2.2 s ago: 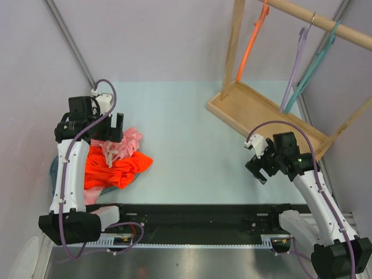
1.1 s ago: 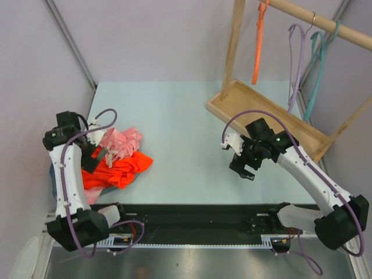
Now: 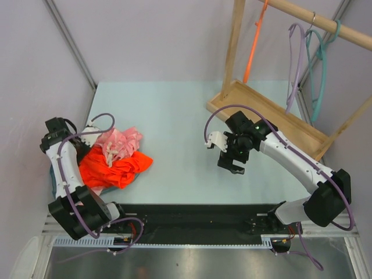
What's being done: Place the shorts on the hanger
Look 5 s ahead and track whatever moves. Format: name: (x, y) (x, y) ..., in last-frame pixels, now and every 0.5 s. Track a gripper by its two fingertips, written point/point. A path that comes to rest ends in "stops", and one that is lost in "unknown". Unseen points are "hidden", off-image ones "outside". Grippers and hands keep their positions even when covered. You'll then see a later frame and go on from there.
orange shorts: (113, 167) (102, 163) (81, 155) (107, 138) (160, 118) (192, 145) (198, 168) (196, 168) (192, 169) (188, 171) (188, 171)
robot's left gripper: (78, 162)/(78, 162) (54, 139)/(54, 139) (26, 105)/(26, 105) (83, 74)/(83, 74) (156, 59)/(156, 59) (164, 97)/(167, 102) (135, 141)/(146, 156) (127, 135)/(143, 145) (120, 130)/(136, 131) (144, 150)/(157, 156) (155, 159)/(168, 169)
robot's right gripper: (233, 173)/(236, 153) (227, 164)/(231, 144) (220, 160)/(224, 139) (216, 159)/(220, 138) (223, 161)/(230, 140) (232, 164)/(241, 144) (227, 169)/(235, 150) (210, 155)/(210, 155) (168, 163)/(169, 159) (193, 154)/(201, 138) (196, 141)/(205, 130)

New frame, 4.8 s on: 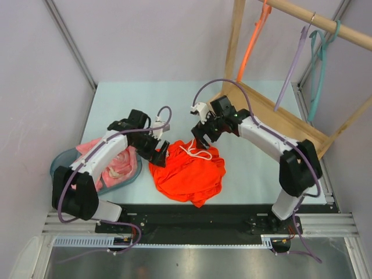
orange shorts: (188, 171) (188, 171) (189, 169) (200, 152) (193, 170) (194, 170) (194, 170) (189, 140) (196, 111) (193, 138) (195, 153)
orange plastic hanger: (254, 38) (253, 38) (257, 37) (260, 34) (248, 33) (246, 32) (251, 25) (245, 29) (257, 36) (248, 34) (244, 34)
robot's left gripper: (153, 157)/(165, 166) (157, 161)/(167, 170) (162, 164)/(162, 164) (175, 122)/(175, 122) (144, 179)/(144, 179) (143, 179)/(143, 179) (144, 178)/(144, 178) (144, 119)/(144, 119) (139, 86)/(139, 86) (142, 105)/(142, 105) (156, 117)/(156, 117)
robot's right gripper: (197, 147)/(207, 135) (188, 132)/(197, 122) (196, 150)/(200, 145) (225, 126)/(225, 126) (212, 175)/(219, 159) (192, 159)/(198, 144) (193, 156)/(193, 154) (221, 95)/(221, 95) (247, 77)/(247, 77) (245, 90)/(245, 90) (236, 103)/(236, 103)

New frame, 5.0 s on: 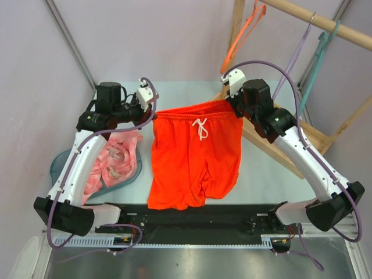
orange shorts: (195, 154) (194, 160) (192, 172) stops
orange plastic hanger: (244, 34) (251, 31) (249, 30) (251, 28) (250, 29) (249, 29) (249, 27) (252, 25) (253, 21) (245, 28) (220, 52)
robot's left gripper: (156, 115)/(156, 115) (158, 128)/(158, 128) (165, 167)/(165, 168) (163, 169)/(166, 181) (168, 133)/(174, 152) (182, 47)/(198, 67) (204, 46)/(216, 60) (219, 51)/(223, 56) (222, 46)/(223, 47) (213, 45)/(214, 46) (183, 69)/(184, 70)
robot's right gripper: (235, 101)/(235, 101) (231, 118)/(231, 118) (228, 155)/(231, 153) (222, 164)/(233, 147) (225, 138)/(241, 117) (253, 97)/(279, 84) (282, 84)/(312, 77) (287, 83)/(318, 77) (289, 83)/(320, 78) (287, 84)/(318, 77) (278, 81)/(305, 71)

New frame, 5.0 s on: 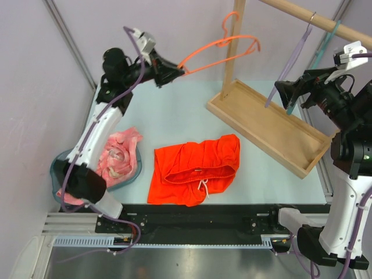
orange plastic hanger: (221, 49) (195, 98) (191, 131) (195, 139) (199, 141) (210, 160) (221, 171) (219, 171) (211, 170) (205, 167) (208, 165)
robot's left gripper: (183, 69)/(184, 71) (151, 116)/(152, 118) (151, 144)/(151, 146) (154, 146)/(154, 148) (152, 141)/(154, 159) (152, 156)/(154, 173) (164, 168)/(163, 184) (165, 175)/(165, 181) (167, 176)/(167, 176) (168, 170)/(168, 170) (170, 163)/(170, 169)
robot's right gripper: (277, 81)/(305, 71) (216, 99)/(231, 75) (212, 124)/(219, 99) (208, 130)/(209, 121) (213, 129)/(213, 129) (214, 152)/(214, 152) (218, 163)/(218, 163) (218, 164)/(218, 164) (216, 164)/(216, 164) (205, 160)/(205, 160) (198, 159)/(198, 159)

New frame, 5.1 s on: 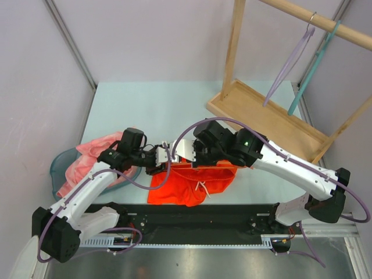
orange plastic hanger: (209, 164) (207, 162) (204, 158) (196, 149) (193, 143) (192, 139) (191, 137) (190, 133) (192, 136) (190, 147) (190, 149)
robot's left gripper: (169, 161)/(170, 171) (170, 161)/(171, 171) (171, 164)/(171, 165) (168, 159)/(169, 161) (167, 157)/(168, 159) (165, 155)/(166, 157) (165, 155)/(166, 156) (163, 151)/(164, 153) (157, 156)/(158, 158) (154, 161)/(154, 163) (153, 160)/(153, 162)
robot's right gripper: (197, 158)/(197, 158) (195, 155)/(195, 155) (194, 152)/(194, 147) (218, 154)/(226, 140) (218, 170)/(227, 158) (222, 162)/(231, 156) (216, 166)/(223, 160) (234, 156)/(234, 156) (239, 156)/(239, 156) stops

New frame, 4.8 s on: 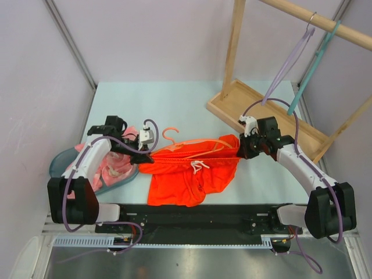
orange shorts: (191, 170) (192, 170) (192, 170) (190, 171) (188, 172) (188, 173) (187, 175) (187, 173) (187, 169) (187, 167) (187, 162)
orange plastic hanger: (189, 148) (192, 151) (195, 152) (192, 154) (188, 154) (189, 154) (188, 154) (190, 144) (193, 136) (194, 133) (192, 122)
robot's left gripper: (153, 159)/(153, 161) (157, 160)/(157, 162) (163, 158)/(163, 160) (161, 159)/(161, 161) (158, 161)/(159, 163) (160, 161)/(160, 163) (161, 160)/(162, 162) (162, 147)/(164, 154) (157, 120)/(161, 136) (159, 136)/(161, 150) (160, 134)/(161, 137)
robot's right gripper: (239, 154)/(239, 154) (241, 153)/(241, 153) (243, 152)/(244, 151) (229, 160)/(244, 149) (217, 173)/(227, 156) (202, 160)/(208, 145) (198, 156)/(201, 146) (207, 148)/(207, 147) (209, 131)/(209, 130) (209, 127)/(209, 127) (207, 124)/(210, 111)

